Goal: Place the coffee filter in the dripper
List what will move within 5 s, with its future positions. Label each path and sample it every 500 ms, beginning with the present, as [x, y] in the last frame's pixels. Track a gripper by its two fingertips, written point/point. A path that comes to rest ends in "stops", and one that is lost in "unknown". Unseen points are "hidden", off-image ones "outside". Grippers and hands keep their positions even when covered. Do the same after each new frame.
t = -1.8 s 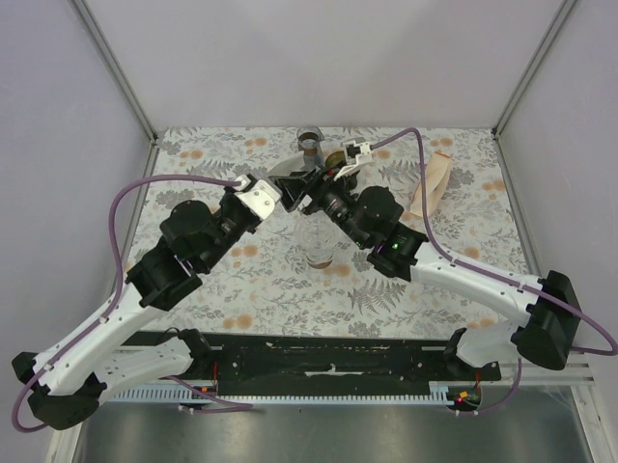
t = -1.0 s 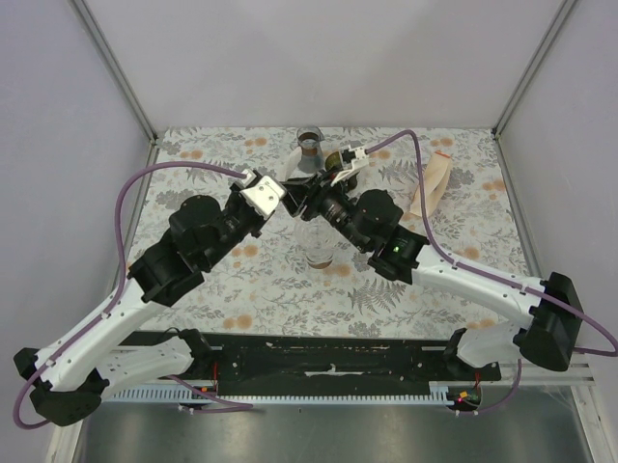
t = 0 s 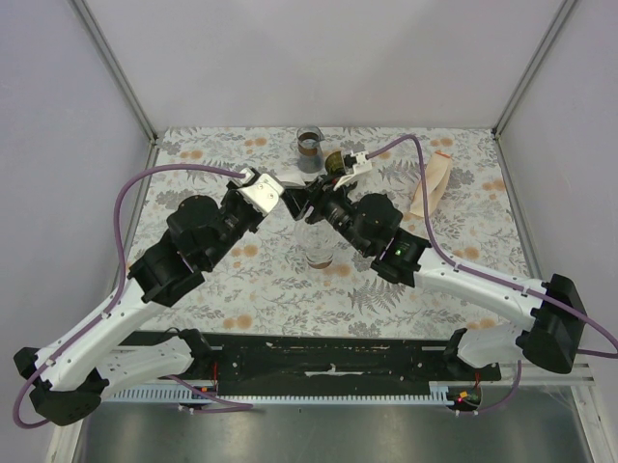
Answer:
white paper coffee filter: [292, 183] [290, 183] [291, 184] [306, 189] [314, 196] [315, 208] [315, 219] [314, 222] [313, 225] [310, 227] [308, 230]
robot's left gripper: [269, 182]/[269, 182] [269, 180]/[269, 180] [272, 183]/[272, 183] [281, 186]/[281, 186] [287, 192]/[287, 192] [290, 200]/[290, 200] [300, 202]/[300, 202] [307, 210]/[307, 210] [302, 206]/[307, 213] [296, 207]/[299, 210] [299, 203]/[303, 208]
robot's right gripper: [280, 187]/[295, 183] [278, 192]/[297, 186] [287, 188]/[292, 186] [300, 209]/[322, 188] [306, 239]/[308, 205] [308, 228]/[302, 209] [310, 223]/[310, 223] [317, 243]/[317, 243] [318, 247]/[318, 247] [317, 246]/[317, 246] [315, 257]/[308, 227]

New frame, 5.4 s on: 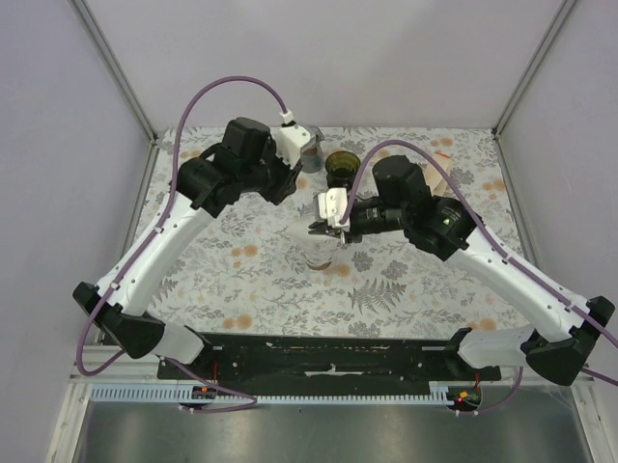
robot's left gripper: [289, 184]/[295, 189] [265, 187]/[275, 192] [265, 195]/[275, 198] [270, 219]/[281, 220] [272, 228]/[283, 227] [269, 223]/[283, 224] [270, 216]/[284, 219] [271, 218]/[285, 221] [270, 224]/[285, 226] [277, 228]/[292, 226] [275, 231]/[293, 228]
robot's right gripper: [309, 231]/[309, 228] [316, 229]/[316, 229] [316, 234]/[316, 234] [312, 247]/[312, 247] [311, 249]/[311, 249] [309, 248]/[310, 247] stops

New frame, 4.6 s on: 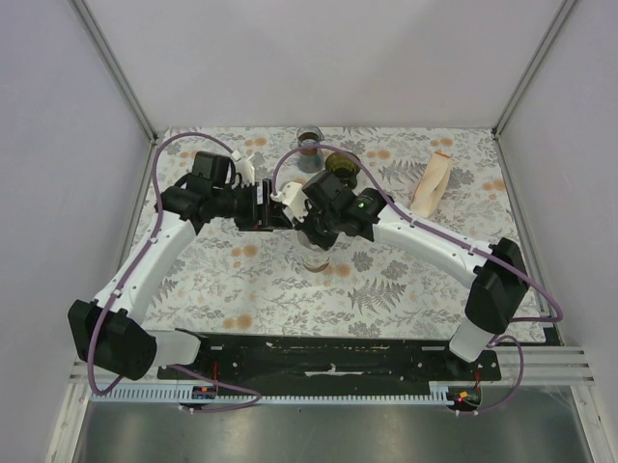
robot's left gripper: [276, 229]/[292, 227] [273, 231]/[290, 228] [268, 230]/[281, 231] [269, 238]/[281, 238] [272, 235]/[281, 235] [274, 236]/[279, 236] [274, 237]/[279, 237] [274, 235]/[279, 235] [274, 235]/[279, 235] [272, 234]/[278, 235] [264, 209]/[280, 214]
robot's right gripper: [311, 242]/[311, 242] [310, 244]/[310, 244] [303, 245]/[303, 245] [301, 245]/[301, 245] [298, 245]/[298, 245] [300, 248]/[302, 243] [301, 241]/[305, 233] [310, 228]/[324, 210] [319, 227]/[340, 212] [322, 227]/[324, 225] [318, 226]/[319, 225]

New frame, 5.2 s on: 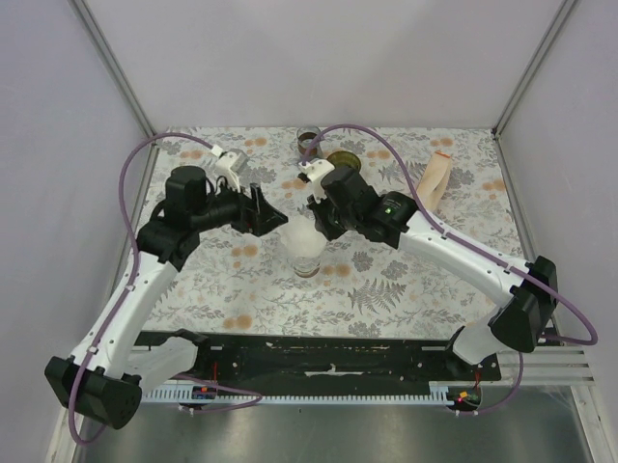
white paper coffee filter: [304, 236] [305, 236] [305, 234] [310, 229] [310, 227] [308, 229] [308, 230] [308, 230] [309, 230] [304, 228] [284, 218]
clear glass dripper with brown-banded base: [306, 249] [307, 248] [307, 248] [310, 243] [312, 240] [310, 241] [309, 243] [309, 243] [309, 243] [304, 242] [286, 233]
robot's left gripper: [268, 211]/[287, 218] [280, 226]/[293, 235] [285, 231]/[287, 233] [287, 225]/[300, 236] [293, 226]/[296, 229] [293, 224]/[295, 226] [286, 223]/[302, 237] [281, 214]/[302, 233] [248, 196]/[273, 209] [219, 191]/[247, 198] [213, 189]/[241, 196]
robot's right gripper: [319, 226]/[319, 225] [318, 225]/[319, 225] [320, 224]/[320, 224] [323, 221]/[324, 220] [327, 218]/[329, 217] [322, 223]/[325, 221] [318, 227]/[331, 217] [329, 225]/[347, 209] [353, 254]/[365, 251] [329, 264]/[338, 265] [297, 271]/[304, 271]

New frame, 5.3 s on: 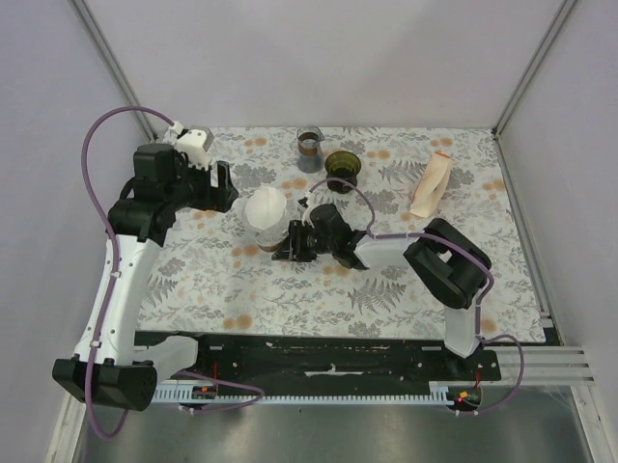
white paper coffee filter: [266, 208] [242, 184] [231, 177] stops
clear glass dripper with brown-banded base: [267, 223] [245, 199] [235, 191] stops
dark green dripper: [343, 171] [343, 171] [343, 171] [343, 171] [342, 171] [348, 175] [358, 182] [369, 189] [381, 193] [410, 198] [418, 209]
grey glass carafe: [310, 150] [310, 150] [310, 150] [310, 150] [310, 150] [310, 150] [310, 150] [310, 150] [308, 150] [320, 221] [335, 252]
robot's left gripper: [208, 186]/[236, 193] [201, 185]/[230, 191] [197, 185]/[228, 192] [199, 184]/[230, 192] [198, 181]/[228, 187] [232, 127]/[259, 137] [308, 122]/[329, 141] [315, 133]/[330, 150] [321, 146]/[321, 146] [330, 210]/[330, 210] [345, 249]/[346, 259]
robot's right gripper: [274, 258]/[282, 258] [249, 238]/[256, 239] [248, 238]/[257, 238] [291, 214]/[311, 206] [355, 166]/[377, 164] [351, 175]/[364, 174] [371, 178]/[371, 178] [388, 181]/[388, 181] [398, 189]/[398, 189] [431, 194]/[431, 194] [439, 207]/[439, 207]

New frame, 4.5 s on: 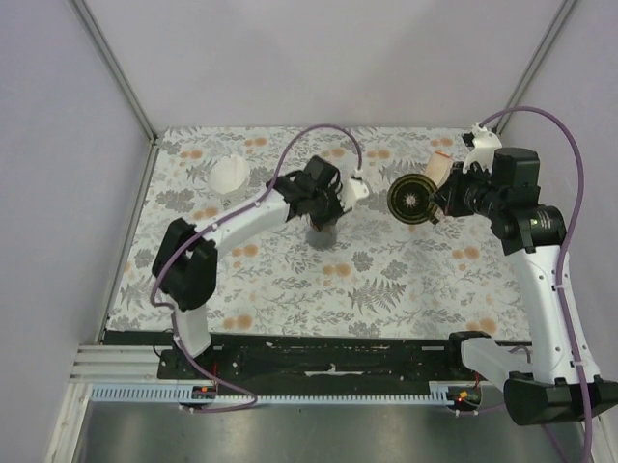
dark green dripper: [412, 199] [418, 210] [396, 215] [349, 222] [343, 227] stops
grey glass carafe: [322, 229] [337, 254] stops
cream paper coffee filter: [433, 185] [433, 185] [433, 185] [433, 185] [433, 185] [433, 185] [433, 185] [433, 185] [433, 185] [435, 186] [417, 169]
robot's left gripper: [334, 223]/[334, 223] [343, 248]/[346, 263] [333, 203]/[341, 232] [259, 179]/[279, 197] [255, 181]/[275, 198] stops
robot's right gripper: [433, 196]/[433, 196] [439, 208]/[439, 208] [423, 205]/[423, 205] [364, 213]/[364, 213] [356, 218]/[356, 218] [354, 220]/[357, 219] [352, 212]/[366, 209] [426, 182]/[442, 185] [429, 192]/[440, 198] [430, 196]/[430, 196] [450, 167]/[450, 167]

